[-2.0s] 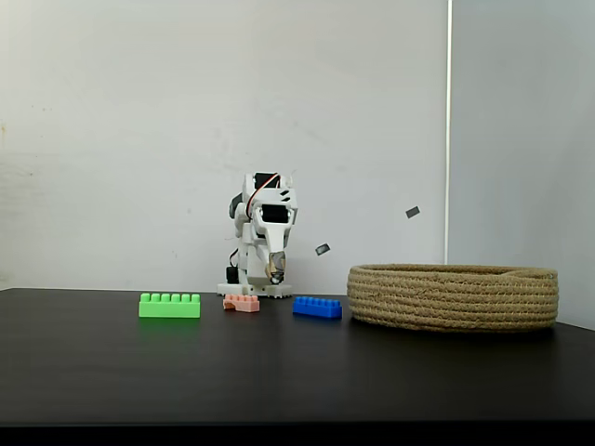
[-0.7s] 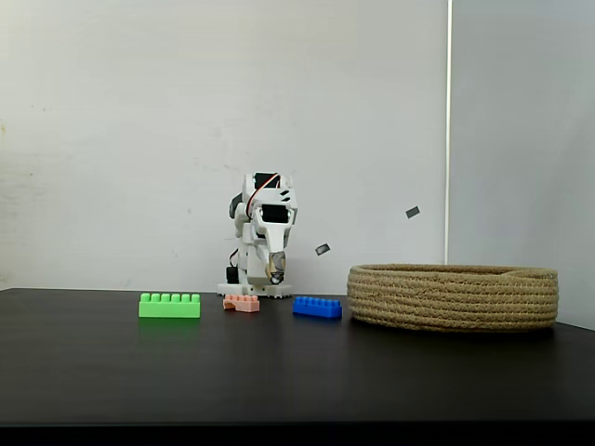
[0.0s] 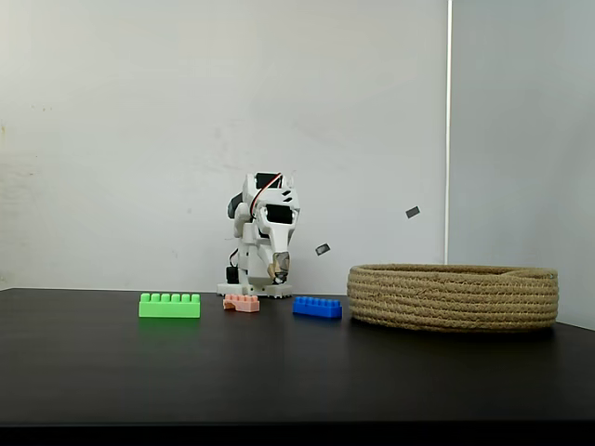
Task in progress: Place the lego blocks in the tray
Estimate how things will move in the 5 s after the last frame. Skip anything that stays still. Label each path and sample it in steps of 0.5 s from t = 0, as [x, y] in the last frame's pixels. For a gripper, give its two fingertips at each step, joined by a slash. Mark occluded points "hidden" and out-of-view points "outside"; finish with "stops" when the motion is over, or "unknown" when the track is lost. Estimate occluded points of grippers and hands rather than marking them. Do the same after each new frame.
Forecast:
pink lego block: [241, 303] [241, 303] [241, 303] [241, 303] [241, 303] [249, 287] [303, 226] [402, 212] hidden hidden hidden
gripper: [287, 278]/[287, 278] [268, 275]/[253, 278] [252, 283]/[211, 295] [256, 307]/[211, 318] [256, 313]/[213, 324] [247, 308]/[238, 311] [329, 218]/[317, 224] [428, 212]/[414, 222] [407, 225]/[352, 263] [330, 260]/[278, 300] [329, 281]/[270, 319]

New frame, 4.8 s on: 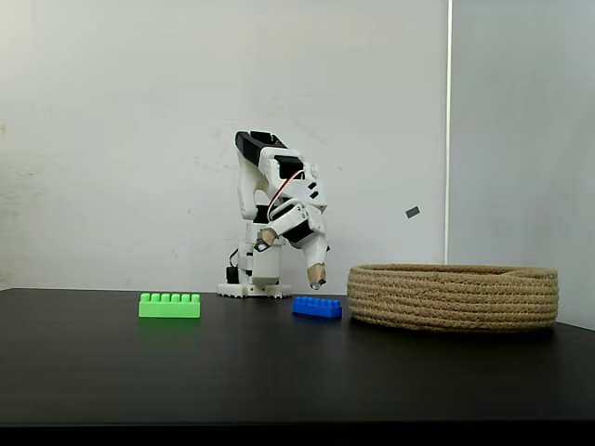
blue lego block: [317, 308] [317, 308] [317, 308] [313, 307] [328, 283] [358, 244] [389, 204] hidden hidden hidden hidden
gripper: [318, 281]/[260, 316] [335, 297]/[278, 337] [331, 320]/[282, 355] [330, 325]/[319, 333] [275, 312]/[265, 317] [318, 250]/[306, 257] [414, 196]/[393, 212] [366, 240]/[311, 275] [258, 265]/[187, 269] [179, 306]/[105, 301] [192, 331]/[124, 327]

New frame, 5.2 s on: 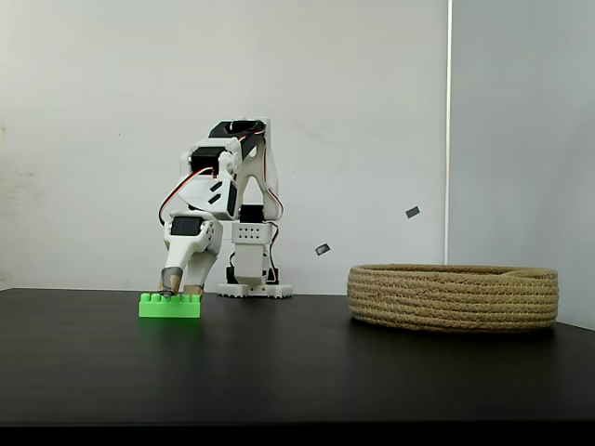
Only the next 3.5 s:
green lego block: [169, 306] [193, 303] [311, 242] hidden hidden hidden hidden hidden
gripper: [199, 335]/[144, 332] [219, 334]/[204, 333] [332, 257]/[317, 260] [407, 241]/[391, 247] [398, 256]/[357, 271] [298, 250]/[298, 250] [277, 276]/[277, 276] [287, 271]/[287, 271]

